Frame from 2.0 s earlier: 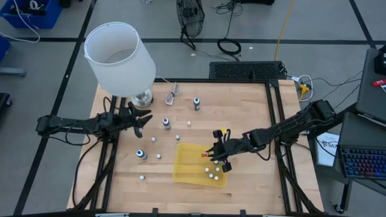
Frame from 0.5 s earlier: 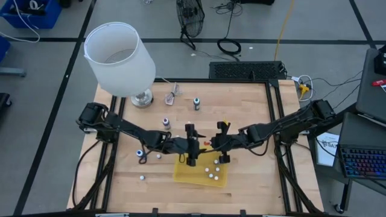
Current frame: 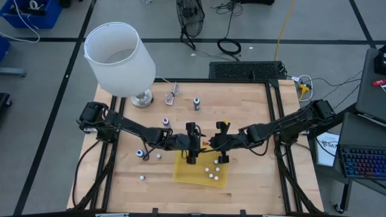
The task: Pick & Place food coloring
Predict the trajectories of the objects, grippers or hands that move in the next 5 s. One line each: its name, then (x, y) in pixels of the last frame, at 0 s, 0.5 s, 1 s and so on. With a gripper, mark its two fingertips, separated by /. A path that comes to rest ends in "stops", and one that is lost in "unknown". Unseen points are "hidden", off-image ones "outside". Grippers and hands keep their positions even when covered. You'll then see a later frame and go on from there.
small red food coloring bottle: (207, 143) (207, 144) (206, 143) (209, 142) (196, 129) (192, 133) (192, 135) (192, 136) (194, 136) stops
robot's left gripper: (207, 136)/(207, 148) (208, 136)/(208, 146) (207, 142)/(207, 144) (209, 140)/(209, 142) (194, 127)/(194, 130) (191, 134)/(191, 136) (191, 134)/(191, 137) (192, 134)/(192, 136) (193, 134)/(193, 136) (196, 135)/(196, 137) (196, 134)/(196, 136)
robot's right gripper: (208, 143)/(208, 141) (208, 143)/(208, 141) (208, 143)/(208, 141) (216, 145)/(216, 139) (214, 142)/(214, 137) (197, 132)/(198, 127) (197, 137)/(197, 132) stops

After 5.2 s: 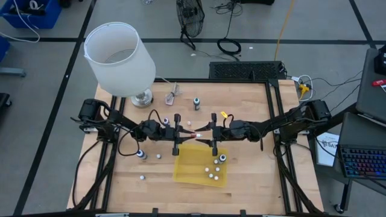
robot's left gripper: (196, 134)/(196, 136) (195, 134)/(195, 136) (195, 134)/(195, 137) (195, 134)/(195, 137) (195, 131)/(195, 138) (194, 125)/(195, 132) stops
robot's right gripper: (195, 137)/(195, 129) (195, 137)/(195, 129) (195, 136)/(196, 129) (195, 137)/(195, 135) (198, 138)/(198, 136) (202, 148)/(202, 146) (208, 157)/(208, 155) (211, 161)/(211, 159) (211, 163)/(210, 161) (211, 165)/(209, 159) (211, 160)/(210, 154)

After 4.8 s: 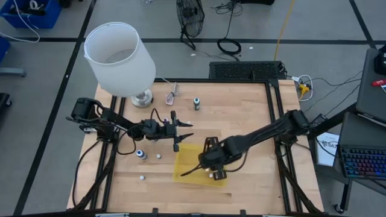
robot's right gripper: (210, 163)/(208, 158) (221, 145)/(221, 139) (237, 135)/(237, 130) stops

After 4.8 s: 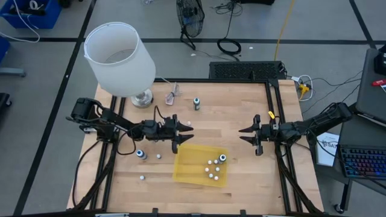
robot's left gripper: (194, 129)/(195, 135) (191, 100)/(195, 106) (195, 88)/(201, 96) (196, 95)/(200, 103) (196, 96)/(201, 105) (195, 98)/(199, 106) (195, 99)/(198, 107) (196, 99)/(198, 105) (196, 96)/(198, 102) (190, 133)/(192, 140) (182, 148)/(184, 154)

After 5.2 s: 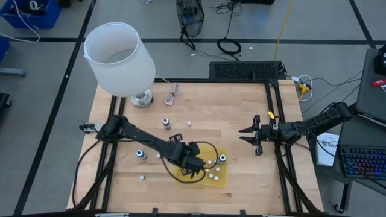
robot's left gripper: (184, 148)/(186, 154) (183, 147)/(186, 154) (184, 141)/(190, 155) (187, 112)/(193, 124) (186, 113)/(191, 122) (185, 117)/(190, 126) (187, 118)/(191, 126) (187, 119)/(190, 124) (189, 121)/(189, 122) (188, 121)/(190, 123) (188, 123)/(190, 127)

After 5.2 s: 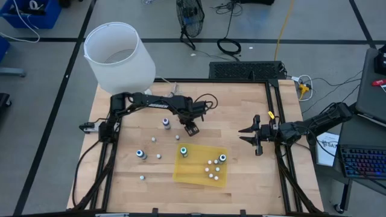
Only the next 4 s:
robot's left gripper: (187, 122)/(190, 128) (185, 123)/(188, 128) (186, 124)/(187, 126) (191, 123)/(192, 125) (198, 148)/(198, 150) (199, 156)/(199, 159) (198, 151)/(199, 153) (195, 153)/(196, 155) (197, 150)/(198, 157)

